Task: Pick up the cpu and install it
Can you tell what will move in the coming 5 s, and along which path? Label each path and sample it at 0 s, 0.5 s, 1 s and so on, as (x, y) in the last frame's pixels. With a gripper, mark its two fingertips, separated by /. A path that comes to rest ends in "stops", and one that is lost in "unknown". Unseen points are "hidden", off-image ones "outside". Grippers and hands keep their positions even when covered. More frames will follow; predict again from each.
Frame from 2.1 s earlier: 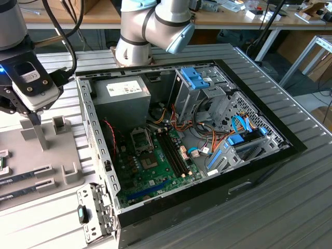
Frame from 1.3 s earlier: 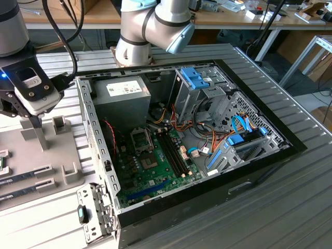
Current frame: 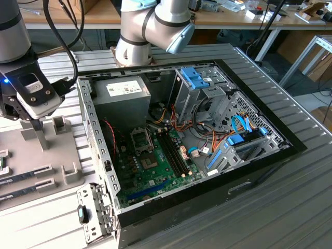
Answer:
gripper: (39, 127)/(39, 127) (40, 128)/(39, 128) (40, 128)/(40, 129) (40, 129)/(39, 129) (39, 130)/(39, 130) (39, 131)/(38, 131) (37, 132)/(37, 132) (33, 133)/(33, 133) (25, 134)/(25, 134) (18, 136)/(18, 136) (14, 137)/(14, 137)

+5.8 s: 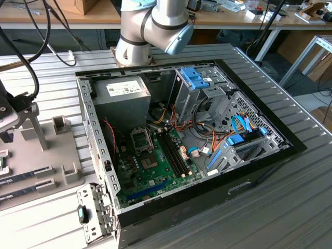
gripper: (10, 138)/(9, 138) (7, 139)/(6, 139) (6, 139)/(6, 139) (6, 139)/(5, 139) (6, 139)/(5, 139) (13, 138)/outside (17, 137)/outside (17, 137)/outside (17, 138)/outside stops

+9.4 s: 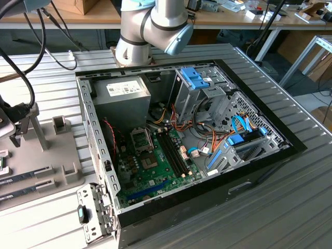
gripper: (18, 143)/outside (14, 144)/outside (11, 145)/outside (11, 145)/outside (11, 145)/outside (5, 147)/outside stops

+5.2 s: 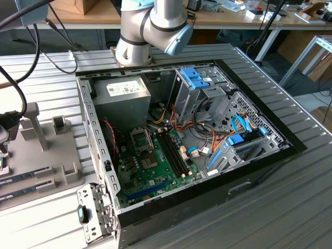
gripper: (5, 149)/outside (5, 150)/outside (5, 150)/outside (6, 151)/outside (5, 151)/outside (4, 153)/outside (3, 156)/outside (3, 158)/outside stops

